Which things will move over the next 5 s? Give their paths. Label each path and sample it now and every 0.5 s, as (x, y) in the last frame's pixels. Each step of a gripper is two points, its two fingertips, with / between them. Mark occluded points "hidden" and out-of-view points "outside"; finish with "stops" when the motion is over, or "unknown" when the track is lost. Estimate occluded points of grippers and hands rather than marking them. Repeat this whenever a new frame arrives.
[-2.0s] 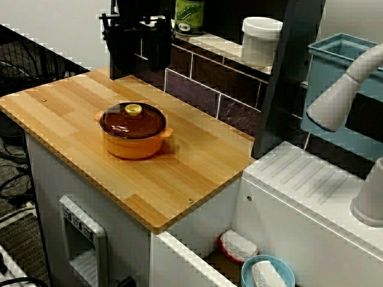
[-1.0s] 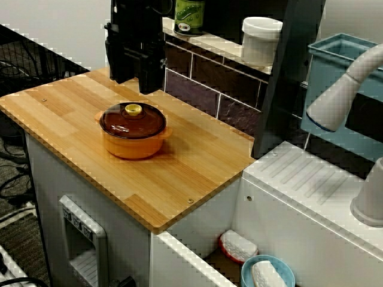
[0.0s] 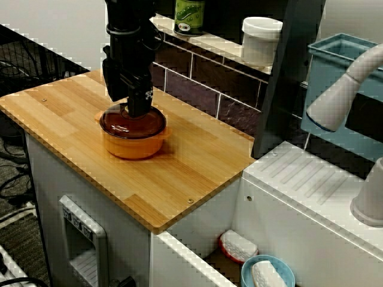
glass lid with yellow knob: (133, 120) (133, 120) (134, 119) (133, 119) (133, 84) (134, 41) (132, 27) (130, 20) (124, 34) (113, 46) (88, 59)
black robot gripper: (118, 99)/(139, 116) (119, 106)/(140, 122) (127, 108)/(143, 119) (129, 108)/(143, 115) (129, 74)/(144, 80) (129, 31)/(145, 37) (128, 17)/(144, 22) (126, 10)/(142, 14) (120, 25)/(135, 30) (108, 36)/(121, 41) (83, 47)/(95, 53)

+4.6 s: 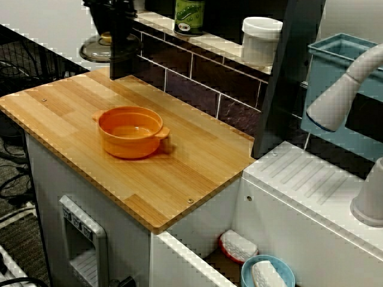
glass lid with yellow knob: (110, 48) (85, 64) (68, 90) (70, 99) (71, 102) stops
black robot gripper: (105, 38)/(118, 43) (79, 53)/(91, 58) (63, 79)/(75, 84) (66, 85)/(82, 92) (68, 83)/(91, 92) (80, 70)/(102, 76) (96, 74)/(120, 80) (101, 88)/(123, 96) (102, 100)/(125, 111) (105, 106)/(128, 119) (107, 113)/(127, 127)

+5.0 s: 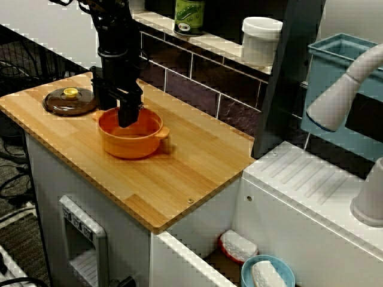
orange pot: (130, 132) (127, 130) (124, 112) (133, 52) (141, 28) (150, 23) (159, 25) (167, 29) (172, 35) (173, 33) (172, 25)
black robot gripper: (107, 113)/(127, 127) (104, 118)/(115, 126) (101, 104)/(107, 109) (110, 43)/(116, 45) (117, 18)/(123, 20) (126, 12)/(132, 16) (137, 16)/(143, 20) (147, 20)/(153, 25) (151, 26)/(157, 31) (152, 24)/(158, 29) (151, 16)/(157, 21)

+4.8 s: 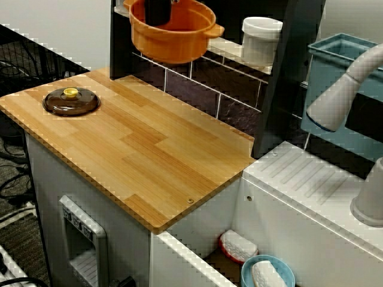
orange pot: (172, 29) (171, 19) (172, 16) (173, 14) (171, 14) (170, 13) (168, 13) (167, 12) (162, 10) (151, 8) (121, 5)
black robot gripper: (151, 20)/(157, 25) (150, 10)/(156, 15) (151, 7)/(157, 12) (152, 6)/(158, 10) (151, 5)/(157, 10) (149, 4)/(155, 9) (147, 4)/(153, 9) (146, 3)/(152, 8) (141, 2)/(147, 6) (136, 1)/(142, 4) outside

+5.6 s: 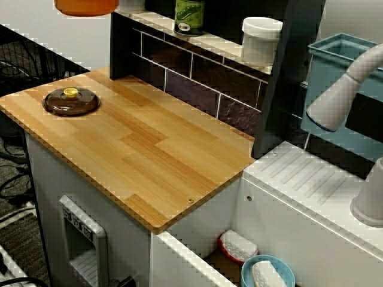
orange pot: (86, 1) (103, 4) (120, 8) (141, 16) (160, 36) (167, 65) (165, 87) (148, 114) (136, 131) stops
black robot gripper: outside outside outside (115, 6)/(121, 9) (131, 27)/(137, 31) (138, 57)/(144, 61) (136, 80)/(142, 84) (120, 107)/(126, 111) (103, 124)/(117, 130) (89, 114)/(112, 121) (77, 96)/(103, 102)

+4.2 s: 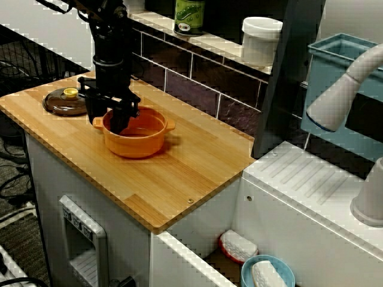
glass lid with yellow knob: (71, 102) (71, 102) (71, 102) (71, 102) (71, 102) (71, 102) (72, 102) (73, 100) (79, 90) (93, 77) (107, 80)
black robot gripper: (96, 124)/(117, 133) (84, 107)/(108, 113) (73, 89)/(99, 94) (60, 78)/(87, 82) (56, 80)/(80, 87) (55, 86)/(76, 97) (58, 94)/(74, 102) (60, 93)/(73, 98) (65, 84)/(79, 87) (79, 71)/(93, 74) (92, 71)/(105, 76)

